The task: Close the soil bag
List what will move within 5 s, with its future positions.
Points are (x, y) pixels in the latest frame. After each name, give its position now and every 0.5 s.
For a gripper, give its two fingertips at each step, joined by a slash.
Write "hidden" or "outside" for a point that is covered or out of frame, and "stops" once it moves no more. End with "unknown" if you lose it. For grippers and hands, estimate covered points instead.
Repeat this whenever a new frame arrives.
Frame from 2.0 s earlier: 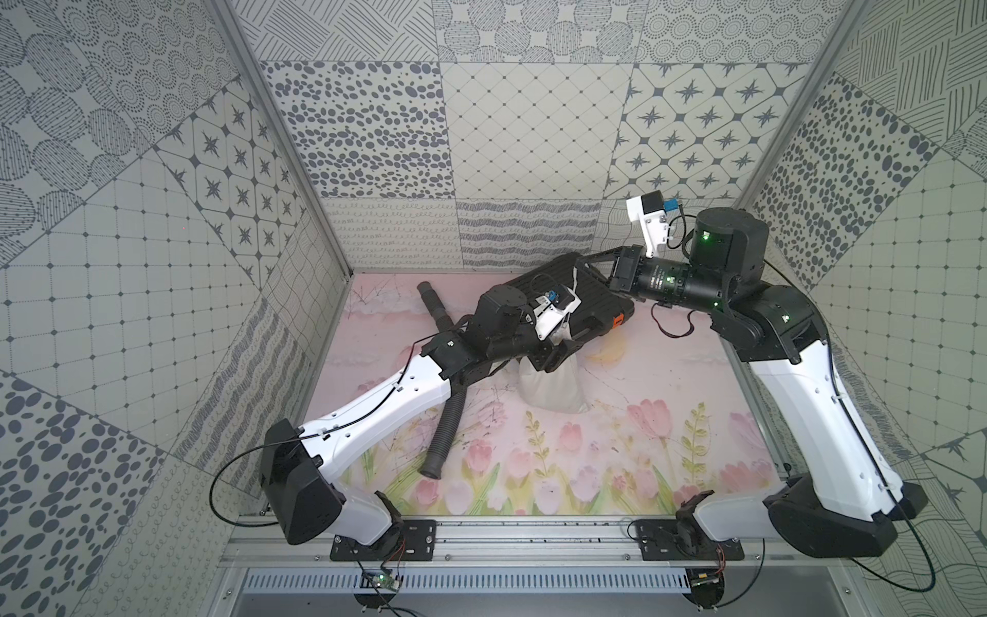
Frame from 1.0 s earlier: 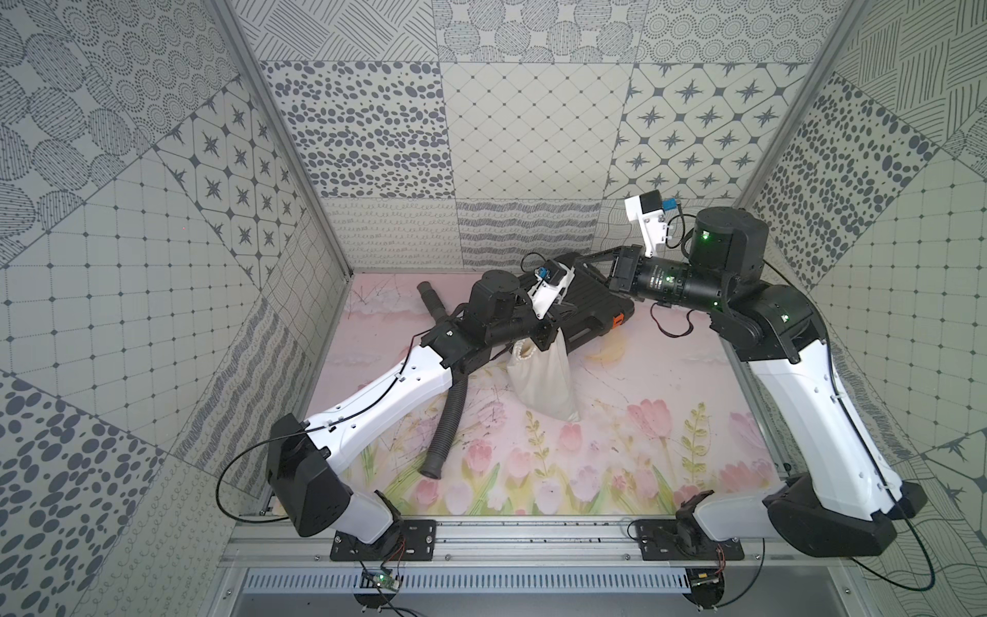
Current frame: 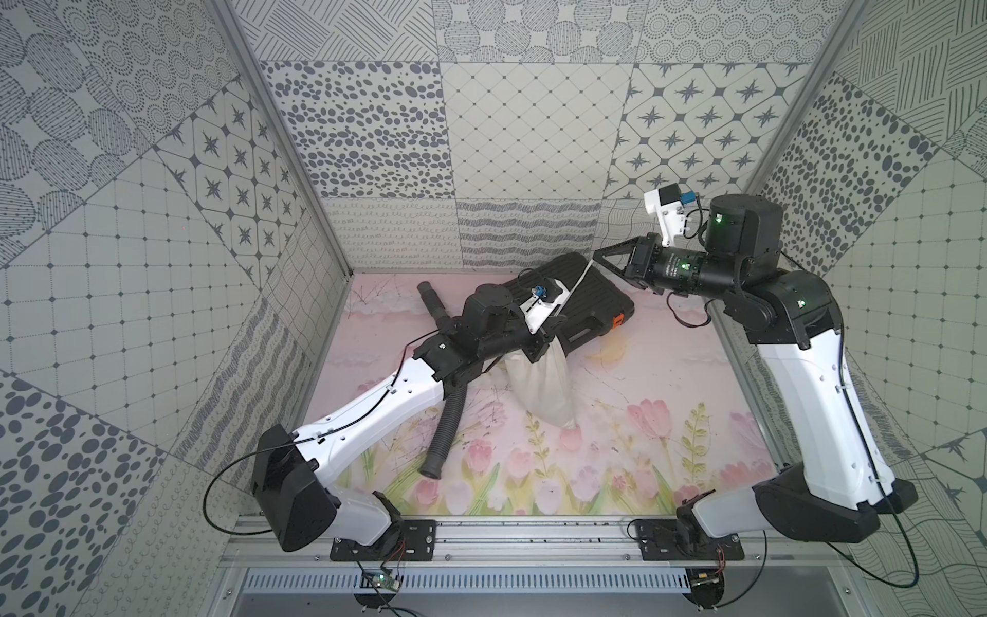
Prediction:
left gripper: (538, 356)/(549, 344) (538, 356)/(547, 346) (536, 358)/(547, 347) (536, 358)/(547, 347) (540, 350)/(550, 339) (535, 352)/(546, 341) (535, 354)/(545, 343) (532, 357)/(543, 346) (533, 359)/(544, 348) (526, 371)/(537, 360) (517, 383)/(531, 367)
right gripper: (594, 251)/(594, 256) (610, 247)/(610, 252) (616, 251)/(616, 256) (623, 251)/(623, 256) (631, 234)/(631, 239) (629, 234)/(629, 239) (635, 238)/(635, 243) (647, 236)/(647, 240) (649, 243)/(649, 248) (643, 280)/(643, 284) (625, 292)/(625, 296)

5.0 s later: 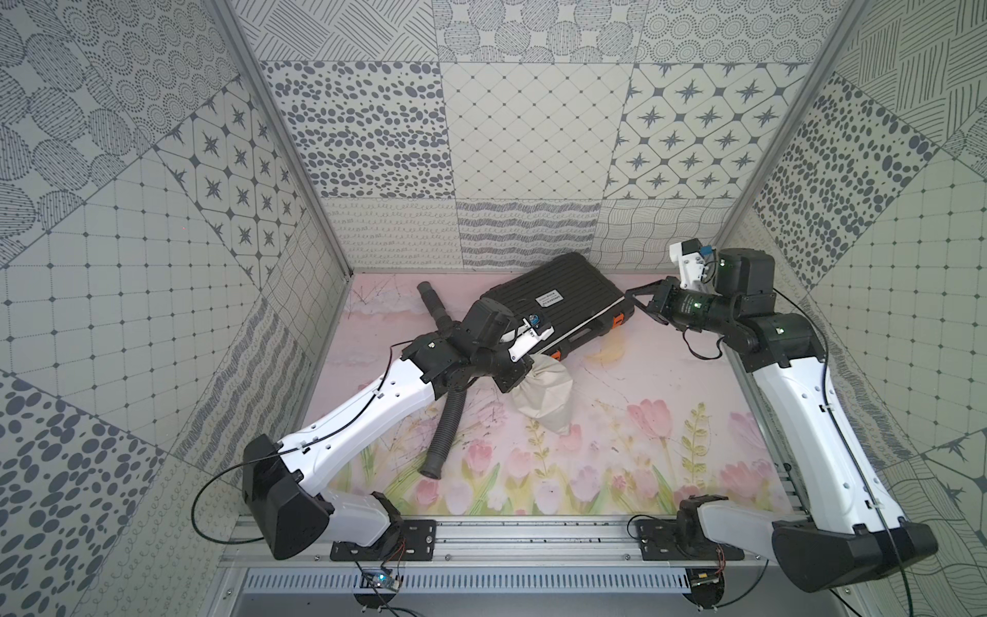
left gripper: (517, 383)/(531, 367) (510, 386)/(526, 370) (517, 378)/(534, 359) (519, 373)/(536, 356) (519, 371)/(534, 355) (520, 372)/(535, 356) (525, 366)/(540, 349) (530, 360)/(546, 341) (529, 361)/(544, 340) (524, 361)/(541, 335) (502, 363)/(519, 338)
right gripper: (625, 292)/(625, 296) (588, 318)/(588, 330) (581, 327)/(586, 341) (540, 396)/(551, 408) (522, 383)/(540, 404) (519, 371)/(539, 398) (518, 379)/(538, 407) (520, 384)/(539, 412) (529, 368)/(545, 400) (534, 368)/(546, 399) (535, 351)/(546, 382)

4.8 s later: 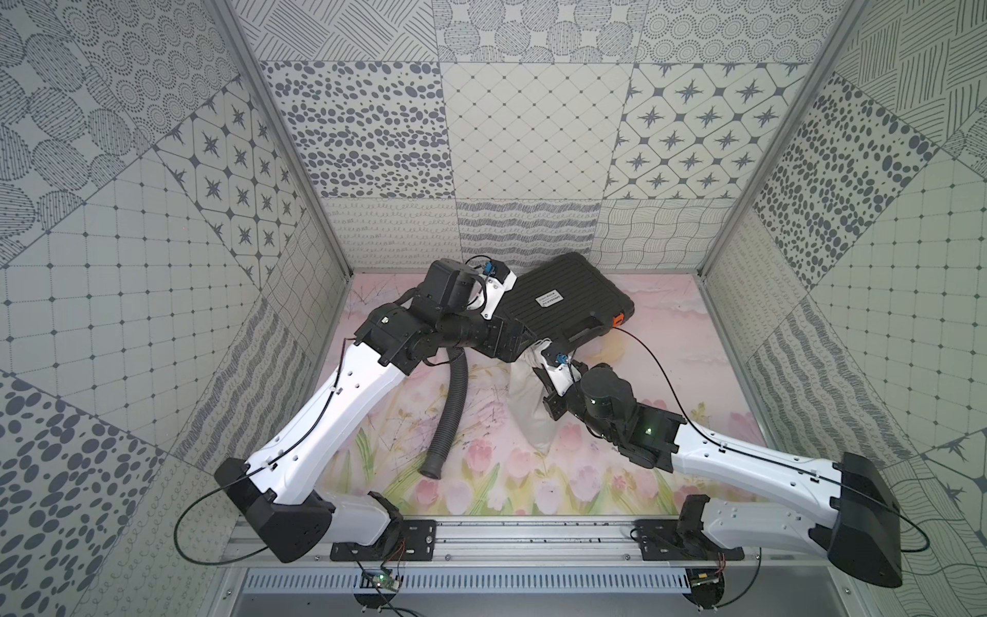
white drawstring soil bag: (534, 395) (537, 370) (580, 339) (617, 321) (632, 352) (645, 367) (655, 375) (663, 381) stops
left gripper: (515, 359)/(534, 335) (487, 367)/(503, 342) (477, 378)/(490, 352) (468, 388)/(478, 360) (464, 391)/(473, 365) (465, 392)/(472, 369) (468, 391)/(475, 368) (470, 390)/(477, 366) (457, 385)/(462, 359) (443, 388)/(444, 363) (435, 393)/(434, 369)
right gripper: (534, 369)/(544, 398) (537, 330)/(547, 364) (585, 298)/(589, 329) (624, 280)/(622, 307) (633, 313)/(630, 334) (658, 332)/(649, 350) (661, 342)/(650, 358) (661, 348)/(652, 365) (648, 340)/(651, 363) (643, 343)/(644, 368) (637, 346)/(636, 370)

